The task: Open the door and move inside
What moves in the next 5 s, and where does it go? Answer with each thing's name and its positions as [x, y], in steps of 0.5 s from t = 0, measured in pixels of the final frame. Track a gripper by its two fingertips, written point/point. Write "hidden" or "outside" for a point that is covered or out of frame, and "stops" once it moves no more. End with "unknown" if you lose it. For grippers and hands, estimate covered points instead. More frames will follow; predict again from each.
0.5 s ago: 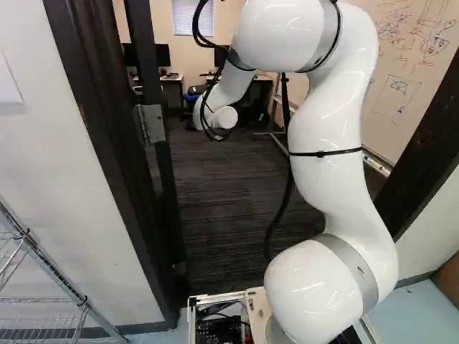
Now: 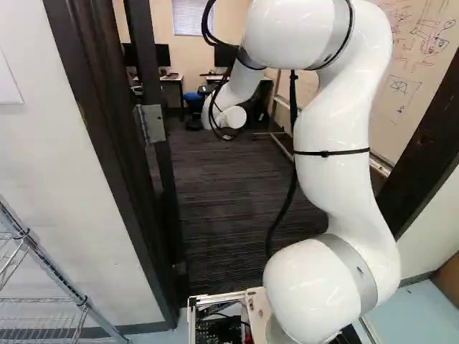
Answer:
robot's right gripper: [197, 114]/[220, 110] [204, 114]/[228, 111] [206, 114]/[229, 111] [210, 116]/[234, 114] [216, 122]/[241, 119] [224, 132]/[252, 129] [231, 143]/[260, 141] [235, 151]/[266, 150] [237, 156]/[268, 154] stops

